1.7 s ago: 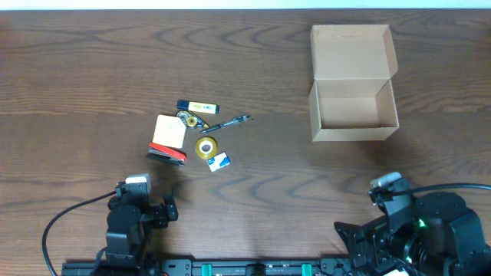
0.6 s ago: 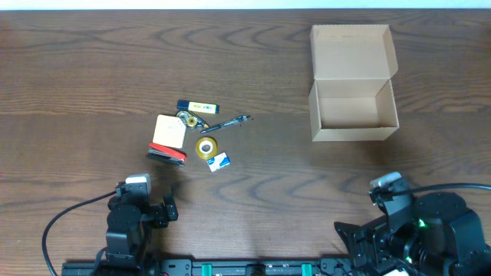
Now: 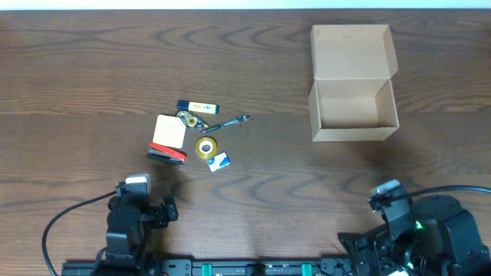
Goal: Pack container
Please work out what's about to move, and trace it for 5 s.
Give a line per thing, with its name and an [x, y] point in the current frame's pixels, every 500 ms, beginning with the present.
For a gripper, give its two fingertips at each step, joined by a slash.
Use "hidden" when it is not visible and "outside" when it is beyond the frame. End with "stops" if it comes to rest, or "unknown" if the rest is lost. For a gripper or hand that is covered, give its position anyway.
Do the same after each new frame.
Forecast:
open cardboard box: [354, 84] [354, 84] [354, 84] [354, 84] [353, 85] [337, 82] [302, 76] [294, 79] [287, 80] [280, 79] [277, 78]
right gripper: [338, 234]/[378, 209] [325, 166]/[373, 156] [311, 98]/[368, 103] [306, 90]/[357, 95] [303, 107]/[327, 109] [292, 111]/[301, 112] [260, 113]/[268, 113] [253, 115]/[261, 115] [246, 113]/[254, 113] [239, 108]/[247, 108] [227, 103]/[250, 104]

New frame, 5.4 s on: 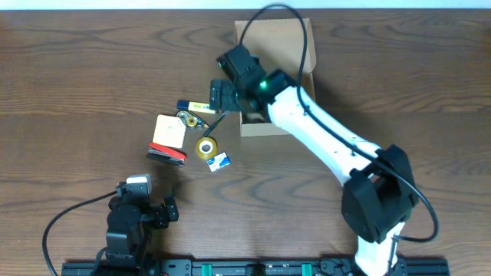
right gripper: [215, 98]/[257, 100] [238, 96]/[289, 88] [272, 135]/[335, 128] [302, 175]/[369, 171] [316, 181]/[389, 173] [320, 178]/[395, 165] [327, 177]/[401, 158] [326, 180]/[383, 157] [326, 182]/[373, 157] stops

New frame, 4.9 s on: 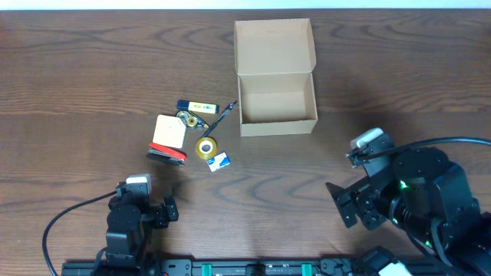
left gripper: [170, 190]/[120, 189] [171, 189]/[120, 187] [173, 175]/[120, 176] [170, 163]/[117, 165] [172, 145]/[121, 145] [178, 135]/[133, 133] [183, 131]/[142, 128] [184, 131]/[146, 128] [185, 132]/[151, 128] stops

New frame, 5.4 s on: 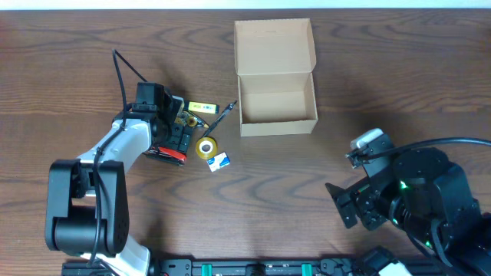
open cardboard box: [276, 78] [276, 78] [276, 78] [276, 78] [276, 78] [276, 78] [276, 78] [276, 79] [275, 82] [273, 90] [274, 91]
yellow sticky note pad: [170, 131] [170, 131] [168, 120] [172, 64] [229, 54] [254, 75] [261, 98] hidden [258, 114] [255, 124] [254, 125]
left gripper: [189, 136]/[155, 128] [186, 135]/[156, 128] [184, 123]/[153, 117] [190, 70]/[154, 65] [246, 62]/[211, 54] [270, 80]/[238, 72] [280, 104]/[248, 96] [278, 108]/[247, 104] [278, 115]/[246, 112] [273, 123]/[241, 120] [275, 123]/[241, 119]

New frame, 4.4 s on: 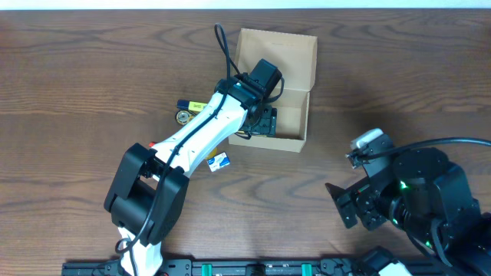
left gripper: [272, 123]/[242, 120] [275, 123]/[241, 119] [278, 118]/[242, 112] [278, 105]/[244, 96] [249, 100]/[221, 93] [240, 107]/[219, 103] [237, 110]/[224, 108] [234, 111]/[227, 111] [252, 110]/[217, 110] [223, 87]/[185, 95] [205, 66]/[165, 86]

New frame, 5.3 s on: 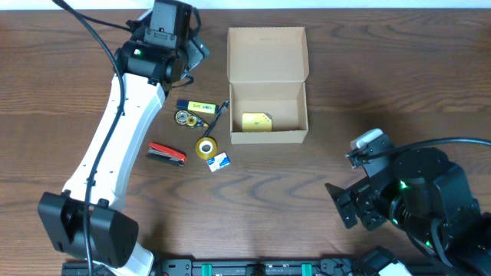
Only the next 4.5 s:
left gripper: [204, 55]/[164, 86] [210, 56]/[170, 91] [212, 64]/[175, 100] [217, 74]/[183, 110] [215, 77]/[184, 114] [213, 81]/[183, 117] [210, 84]/[182, 120] [208, 91]/[181, 124] [207, 100]/[180, 130] [207, 104]/[179, 134]

